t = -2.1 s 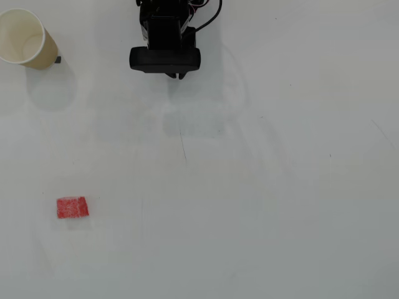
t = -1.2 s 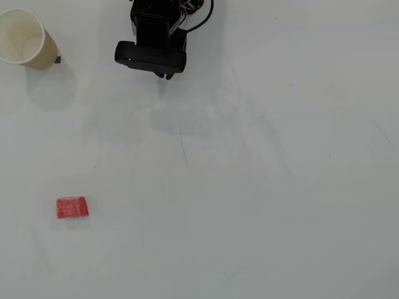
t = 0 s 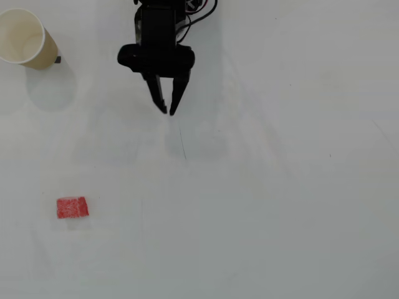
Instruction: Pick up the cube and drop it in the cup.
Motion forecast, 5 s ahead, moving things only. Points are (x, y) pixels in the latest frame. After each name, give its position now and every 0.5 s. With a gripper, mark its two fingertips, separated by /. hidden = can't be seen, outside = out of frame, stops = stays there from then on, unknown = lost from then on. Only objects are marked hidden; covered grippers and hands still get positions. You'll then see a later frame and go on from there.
gripper: (169, 117)/(169, 117) (154, 127)/(154, 127) (114, 118)/(114, 118) (109, 119)/(99, 114) (114, 119)/(80, 104) (105, 136)/(63, 118) (89, 158)/(45, 139) (91, 174)/(45, 158) (92, 188)/(47, 174) (90, 202)/(46, 189) (88, 208)/(45, 196)

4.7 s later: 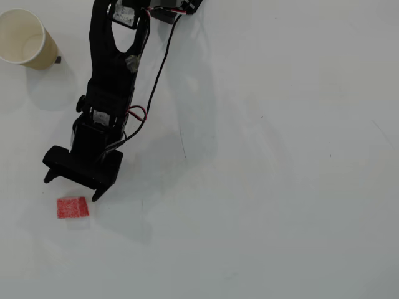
red foam cube: (72, 207) (72, 207) (72, 207) (69, 205) (62, 200) (58, 197) (56, 197) (56, 197) (54, 195) (58, 163) (58, 131)
gripper: (89, 205)/(45, 192) (87, 211)/(43, 199) (82, 222)/(39, 209) (76, 224)/(33, 210) (72, 220)/(32, 207) (64, 213)/(26, 198) (61, 212)/(27, 199) (58, 213)/(42, 206) (57, 210)/(41, 204) (60, 183)/(43, 175) (62, 158)/(42, 148)

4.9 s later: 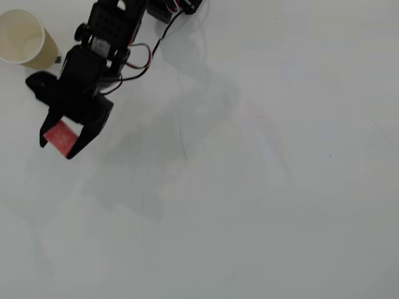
red foam cube: (62, 138) (44, 104) (27, 70) (10, 43) (2, 28) (9, 27) (17, 29) (13, 30) (5, 36) (6, 38) (10, 38)
gripper: (63, 163)/(43, 153) (41, 129)/(22, 117) (12, 92)/outside outside outside (2, 47)/outside (14, 47)/(2, 29) (10, 48)/outside outside outside (14, 54)/(2, 37)

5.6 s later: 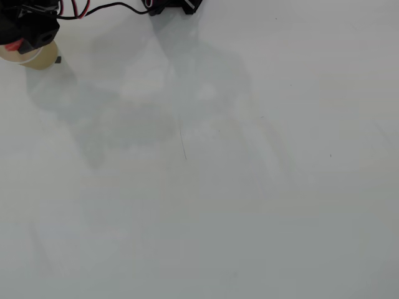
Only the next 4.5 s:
red foam cube: (15, 38) (17, 38) (22, 40) (30, 44) (32, 45) hidden hidden (32, 45) stops
gripper: (14, 54)/(2, 38) (18, 53)/(8, 36) (13, 54)/(2, 37) (9, 53)/outside (8, 53)/outside (9, 72)/(0, 60) (52, 114)/(52, 114) (152, 118)/(152, 118) (192, 89)/(192, 89) (195, 79)/(195, 79)

